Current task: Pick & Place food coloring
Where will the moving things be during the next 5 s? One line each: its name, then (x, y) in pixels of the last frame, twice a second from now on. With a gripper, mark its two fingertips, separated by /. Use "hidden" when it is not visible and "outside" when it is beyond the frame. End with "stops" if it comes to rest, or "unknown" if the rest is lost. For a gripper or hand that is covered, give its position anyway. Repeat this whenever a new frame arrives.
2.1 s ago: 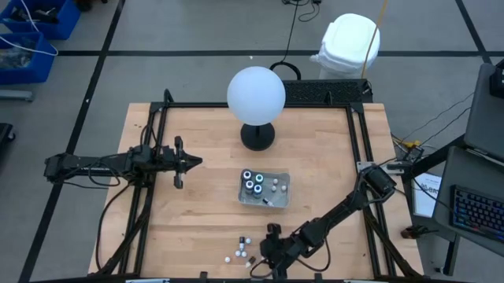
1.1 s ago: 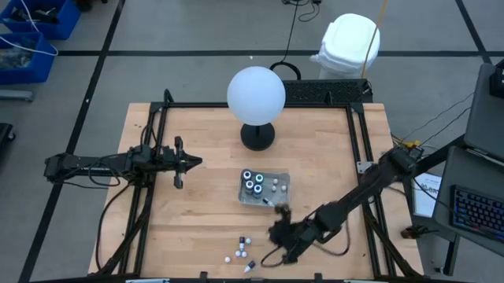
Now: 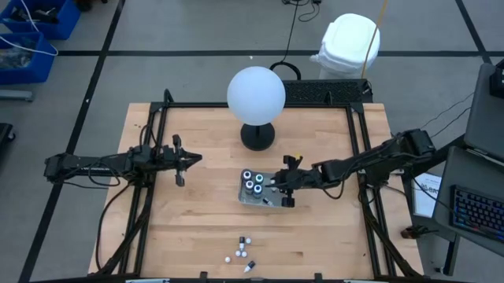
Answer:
robot's left gripper: (203, 156)/(203, 158) (203, 155)/(203, 157) (203, 155)/(203, 157) (203, 155)/(203, 157) (203, 155)/(203, 157) (204, 157)/(204, 159) (208, 176)/(208, 176) (222, 221)/(222, 222) (232, 256)/(229, 267) stops
robot's right gripper: (270, 183)/(270, 180) (266, 184)/(267, 181) (266, 183)/(267, 180) (265, 184)/(265, 178) (284, 178)/(283, 175) (305, 177)/(305, 177) stops

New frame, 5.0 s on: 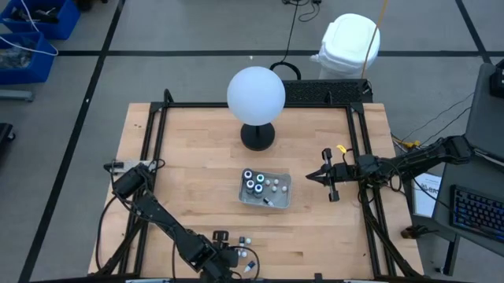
yellow food coloring bottle: hidden hidden hidden hidden (206, 187) (211, 176) (235, 173) hidden hidden hidden hidden
robot's left gripper: (230, 255)/(228, 268) (231, 254)/(230, 265) (230, 256)/(229, 260) (222, 222)/(221, 226) (207, 188)/(206, 192) (213, 175)/(213, 179) (232, 168)/(232, 172) (275, 183)/(274, 186) (283, 189)/(282, 193) (282, 190)/(281, 193) (280, 186)/(280, 189)

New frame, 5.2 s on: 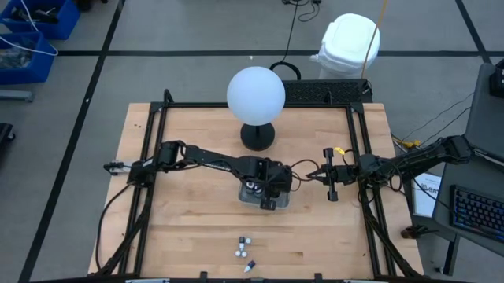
robot's left gripper: (280, 188)/(279, 191) (281, 189)/(280, 192) (283, 186)/(282, 193) (262, 173)/(260, 182) (208, 167)/(208, 167) (203, 176)/(203, 176) (205, 177)/(205, 178) (206, 164)/(206, 166) (205, 160)/(206, 162) stops
robot's right gripper: (306, 176)/(306, 176) (306, 176)/(306, 176) (306, 176)/(306, 176) (306, 175)/(306, 175) (306, 176)/(306, 176) (306, 176)/(306, 176) (306, 176)/(306, 176) (307, 170)/(307, 170) (280, 177)/(280, 177) (242, 221)/(242, 221) (246, 239)/(244, 233)

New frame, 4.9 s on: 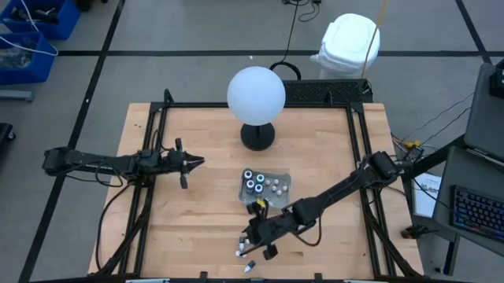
dark food coloring bottle: (248, 241) (248, 241) hidden hidden hidden hidden hidden hidden (298, 193) (301, 188) (305, 182)
robot's right gripper: (244, 237)/(243, 233) (246, 245)/(243, 235) (246, 251)/(242, 242) (247, 248)/(244, 240) (247, 246)/(245, 238) (248, 246)/(246, 239) (247, 246)/(246, 242) (255, 234)/(254, 232) (286, 201)/(285, 198) (308, 187)/(308, 184) (309, 184)/(308, 181)

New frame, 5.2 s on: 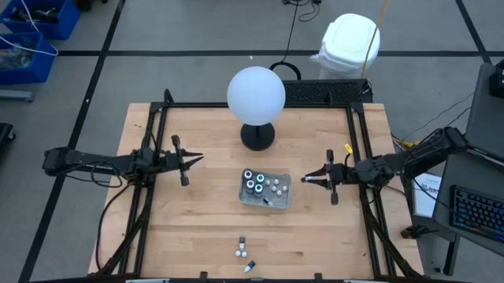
dark food coloring bottle: (306, 179) (280, 169) hidden hidden hidden (279, 185) stops
robot's left gripper: (204, 154)/(205, 157) (204, 154)/(205, 157) (204, 154)/(205, 157) (204, 154)/(205, 157) (204, 154)/(205, 157) (204, 154)/(205, 157) (204, 154)/(205, 157) (204, 154)/(205, 157) (204, 154)/(205, 157) (204, 154)/(205, 157) (208, 166)/(208, 166)
robot's right gripper: (306, 179)/(306, 176) (283, 169)/(283, 166) (274, 171)/(274, 168) (273, 179)/(274, 176) (277, 180)/(278, 178) (279, 182)/(280, 179) (279, 183)/(280, 178) (285, 172)/(286, 170) (310, 172)/(310, 172) stops

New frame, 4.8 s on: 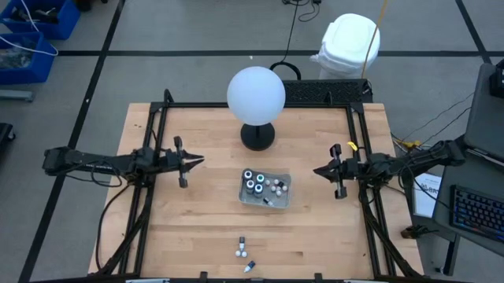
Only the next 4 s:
small white-capped food coloring bottle: (238, 253) hidden hidden hidden hidden hidden hidden hidden (225, 213)
robot's left gripper: (205, 157)/(205, 160) (224, 190)/(224, 190) (235, 239)/(235, 240) (244, 248)/(241, 256) (239, 250)/(238, 260) (240, 249)/(239, 259) (240, 249)/(239, 259) (238, 254)/(237, 258) (233, 230)/(232, 234)

